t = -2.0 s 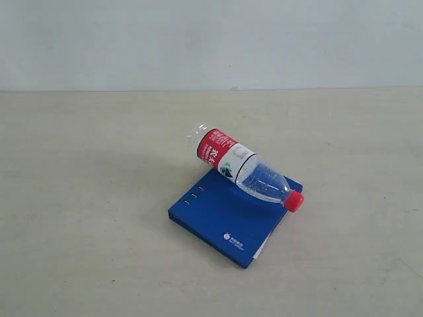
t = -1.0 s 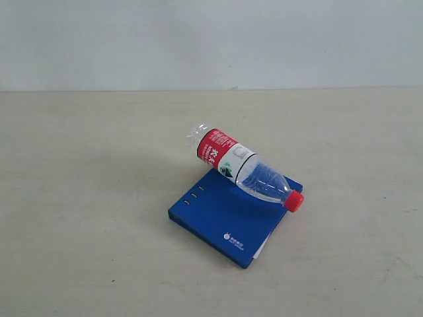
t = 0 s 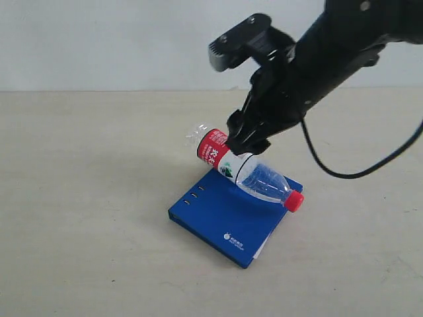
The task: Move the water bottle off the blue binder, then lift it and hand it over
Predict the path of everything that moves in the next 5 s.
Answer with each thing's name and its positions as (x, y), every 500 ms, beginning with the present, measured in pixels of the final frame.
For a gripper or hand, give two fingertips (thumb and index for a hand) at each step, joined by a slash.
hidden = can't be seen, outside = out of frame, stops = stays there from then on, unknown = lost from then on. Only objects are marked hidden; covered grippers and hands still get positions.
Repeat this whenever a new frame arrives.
clear water bottle with red cap and label: (242, 166) (242, 166) (242, 166) (275, 148) (317, 126) (355, 113) (363, 122) (337, 66) (381, 93) (350, 70) (360, 98)
robot's right gripper: (236, 145)/(264, 117) (222, 158)/(251, 129) (216, 175)/(251, 140) (217, 185)/(250, 150) (250, 179)/(267, 156) (344, 119)/(368, 89) (333, 124)/(362, 133) (309, 23)/(315, 55) (349, 93)/(380, 93) (342, 96)/(358, 62) (363, 114)/(369, 79)

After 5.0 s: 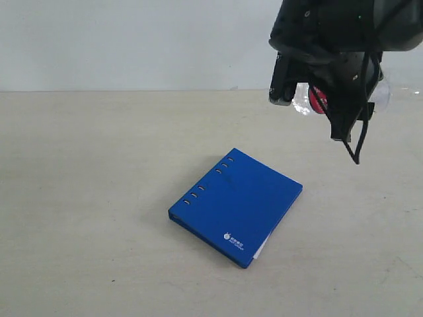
clear water bottle with red cap and label: (360, 98) (366, 109) (373, 120) (375, 124) (376, 125) (370, 124) (361, 123) (352, 122) (349, 125) (345, 129) (350, 129)
robot's left gripper: outside outside outside outside outside outside (61, 128)/(62, 129) (237, 145)/(254, 175) (275, 122)/(294, 166) (288, 124)/(302, 169) (306, 121)/(323, 161)
robot's right gripper: (363, 114)/(369, 79) (375, 144)/(379, 111) (383, 145)/(388, 112) (383, 145)/(387, 112) (384, 145)/(387, 112) (385, 145)/(386, 112) (386, 143)/(386, 110) (353, 140)/(354, 110) (347, 149)/(346, 119) (342, 155)/(342, 125) (347, 153)/(346, 123)

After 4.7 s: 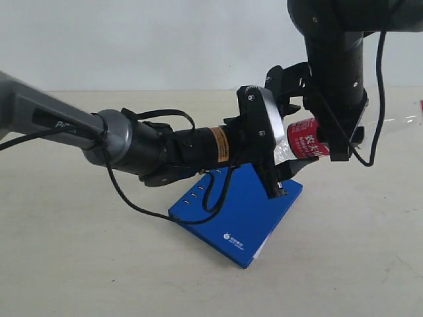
clear water bottle with red cap and label: (346, 130) (353, 129) (362, 129) (370, 120) (377, 113) (384, 150) (381, 139) (377, 129) (379, 124) (385, 127) (384, 124)
robot's left gripper: (300, 112)/(316, 158) (304, 125)/(319, 155) (298, 141)/(308, 159) (294, 123)/(296, 125) (312, 89)/(314, 91) (249, 29)/(252, 32) (223, 37)/(225, 39) (215, 44)/(218, 46) stops
robot's right gripper: (339, 156)/(339, 126) (349, 151)/(349, 122) (355, 152)/(356, 123) (349, 154)/(352, 124) (376, 131)/(389, 104) (389, 175)/(400, 150) (403, 171)/(401, 142) (399, 150)/(382, 123) (398, 137)/(371, 117) (403, 145)/(374, 126) (402, 141)/(376, 120)

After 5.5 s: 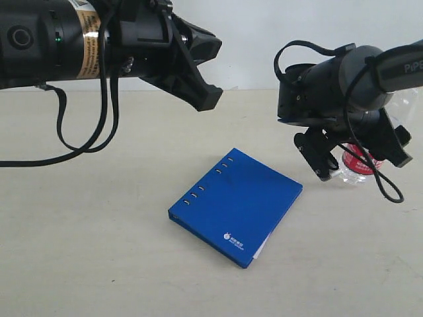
robot's left gripper: (215, 44)/(218, 46) (215, 44)/(218, 46) (215, 44)/(218, 46) (215, 44)/(218, 46) (219, 61)/(221, 63) (220, 71)/(222, 73) (206, 62)/(208, 64) (207, 62)/(209, 64) (207, 62)/(209, 64) (165, 39)/(167, 41) (99, 51)/(102, 54)
robot's right gripper: (402, 144)/(372, 115) (405, 137)/(373, 107) (407, 138)/(373, 110) (407, 138)/(372, 111) (410, 120)/(373, 95) (414, 110)/(374, 86) outside/(391, 77) outside/(401, 56) outside outside outside

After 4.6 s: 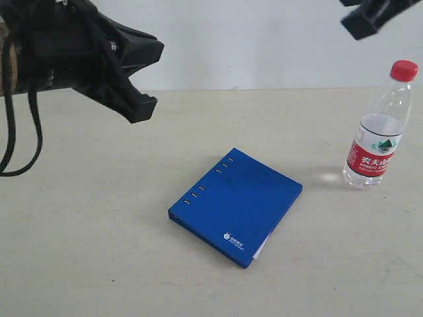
blue ring binder: (236, 207) (236, 207) (236, 207) (226, 198) (215, 190) (211, 191) (211, 191) (211, 191) (211, 191) (207, 191) (196, 189)
robot's left gripper: (158, 44)/(161, 47) (74, 49)/(77, 51) (117, 135)/(120, 137) (139, 133)/(141, 133) (132, 139)/(134, 140) (126, 153)/(128, 153) (139, 176)/(145, 178) (144, 183)/(151, 185) stops
robot's right gripper: outside outside (276, 137)/(276, 137) (298, 209)/(298, 209) (268, 191)/(268, 191) (273, 170)/(273, 170) (249, 196)/(277, 192) (228, 188)/(253, 187) (237, 183)/(263, 186) (235, 185)/(260, 190) (214, 182)/(237, 189)

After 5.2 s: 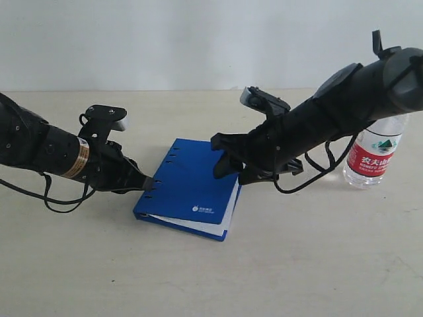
blue ring binder: (192, 188) (186, 186) (176, 185) (178, 188) (178, 188) (178, 188) (166, 190) (159, 192) (183, 192) (193, 186) (208, 182)
human hand: outside outside outside (144, 0)/(163, 3) (142, 0)/(161, 1) (147, 0)/(165, 3) (147, 0)/(164, 1) (137, 0)/(153, 0) (141, 0)/(157, 1) (165, 0)/(184, 5) (145, 0)/(163, 0)
robot's left gripper: (144, 183)/(150, 185) (141, 182)/(148, 184) (129, 159)/(141, 161) (122, 175)/(154, 175) (126, 175)/(157, 174) (117, 173)/(148, 172) (118, 179)/(148, 179) (126, 186)/(155, 185) (143, 190)/(165, 188) (113, 172)/(135, 164) (133, 176)/(150, 166)
robot's right gripper: (212, 175)/(235, 181) (208, 170)/(228, 178) (213, 170)/(213, 170) (223, 169)/(223, 170) (225, 158)/(245, 166) (215, 170)/(236, 181) (190, 176)/(211, 187) (183, 173)/(203, 185) (177, 165)/(198, 177) (194, 164)/(195, 165) (206, 154)/(206, 154)

